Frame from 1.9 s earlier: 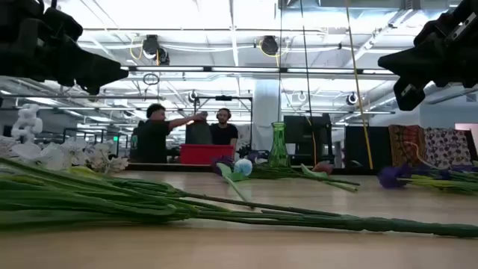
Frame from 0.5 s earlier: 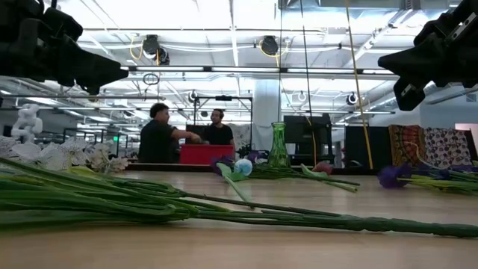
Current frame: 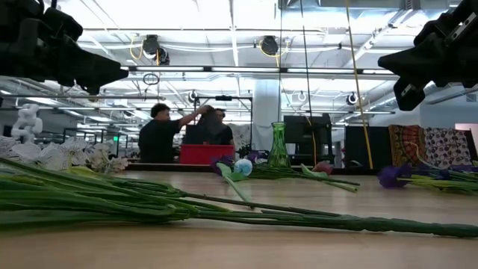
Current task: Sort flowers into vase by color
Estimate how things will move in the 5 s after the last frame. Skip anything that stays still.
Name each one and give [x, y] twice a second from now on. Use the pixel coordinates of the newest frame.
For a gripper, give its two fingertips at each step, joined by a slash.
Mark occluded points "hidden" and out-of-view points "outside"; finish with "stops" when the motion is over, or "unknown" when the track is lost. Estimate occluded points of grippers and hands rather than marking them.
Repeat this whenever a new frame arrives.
cream flower bunch: [103, 161] [103, 161] [103, 161] [103, 161] [103, 161] [103, 161] [103, 161] [103, 161] [104, 162] [118, 161] [169, 124]
robot's left gripper: [127, 75]/[119, 68] [127, 75]/[119, 68] [126, 75]/[118, 65] [131, 62]/[130, 48] [148, 61]/[159, 53] [140, 95]/[155, 93] [120, 118]/[135, 120] [96, 156]/[113, 158] [93, 175]/[110, 175] [109, 176]/[110, 176] [177, 123]/[178, 122]

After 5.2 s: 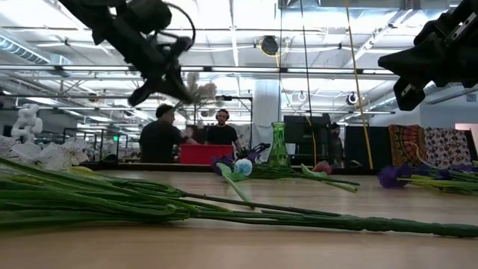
cream flower bunch: [190, 103] [217, 41] hidden hidden hidden hidden hidden hidden hidden hidden hidden
robot's left gripper: [191, 101]/[192, 100] [212, 28]/[212, 27] outside outside outside outside outside outside outside outside outside

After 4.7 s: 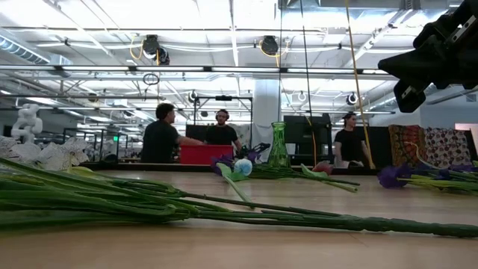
robot's left gripper: outside outside outside [74, 39]/[73, 38] [149, 48]/[149, 48] [160, 82]/[160, 82] [159, 99]/[159, 99] [129, 133]/[129, 133] [130, 134]/[130, 134] [138, 126]/[138, 126] [148, 117]/[148, 117]
robot's right gripper: [379, 65]/[379, 65] [379, 66]/[379, 66] [379, 65]/[379, 65] [379, 65]/[379, 65] [379, 66]/[379, 66] [372, 54]/[372, 54] [348, 49]/[348, 49] [384, 92]/[384, 92] [459, 109]/[471, 109] [475, 184]/outside outside

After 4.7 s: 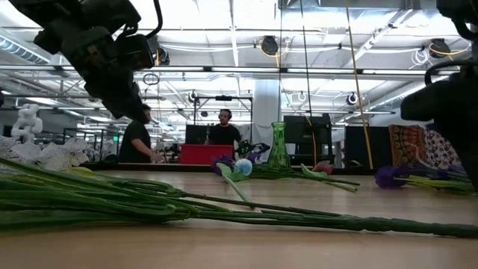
purple iris bunch: [430, 179] [423, 176] [416, 173] [353, 109] [315, 56] [292, 38] [285, 38] [278, 54] [271, 73] [268, 82] [269, 85]
robot's left gripper: [144, 121]/[144, 121] [148, 117]/[148, 117] [146, 99]/[146, 99] [158, 91]/[158, 91] [164, 93]/[164, 93] [164, 93]/[164, 93] [167, 91]/[167, 91] [170, 88]/[170, 88] stops
robot's right gripper: outside outside outside [352, 113]/[352, 114] [321, 72]/[321, 72] [285, 47]/[285, 47] [281, 50]/[281, 50] [275, 67]/[275, 67] [269, 92]/[269, 92] [273, 96]/[272, 102] [293, 88]/[295, 96]

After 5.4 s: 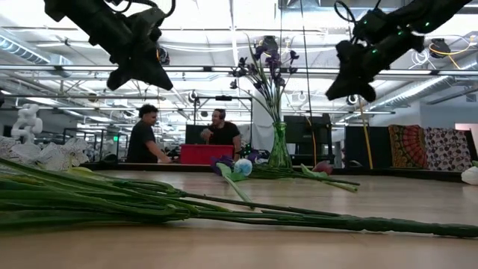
robot's left gripper: [170, 87]/[170, 87] [165, 94]/[171, 87] [164, 92]/[176, 81] [203, 63]/[214, 51] [146, 104]/[166, 102] [96, 148]/[122, 146] [54, 154]/[86, 154] [47, 174]/[80, 174] [65, 185]/[85, 185] [120, 170]/[121, 170] [160, 101]/[161, 100]
robot's right gripper: [325, 96]/[327, 98] [336, 95]/[336, 95] [347, 103]/[347, 103] [355, 107]/[355, 107] [360, 109]/[360, 109] [365, 111]/[365, 111] [365, 111]/[365, 111] [365, 111]/[365, 111] [365, 111]/[365, 111] [363, 111]/[363, 111] [356, 107]/[356, 107]

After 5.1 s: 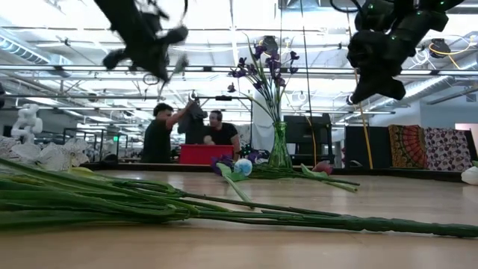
dark pink tulip: [172, 75] [210, 17] [250, 10] [249, 17] [249, 19] [251, 21] [253, 23] [258, 22] [276, 23] [295, 32] [283, 56]
robot's left gripper: [169, 80]/[170, 80] [218, 9]/[219, 8] outside [255, 5]/[255, 4] [254, 14]/[254, 13] [255, 11]/[255, 10] [259, 22]/[259, 21] [257, 25]/[259, 20] [230, 22]/[234, 10] [188, 25]/[192, 15] [186, 33]/[190, 24]
robot's right gripper: [350, 103]/[350, 103] [302, 33]/[302, 33] outside outside outside/[258, 2] outside/[258, 0] outside [260, 4]/[260, 5] [275, 12]/[275, 13] [289, 40]/[290, 40] [274, 68]/[275, 68]

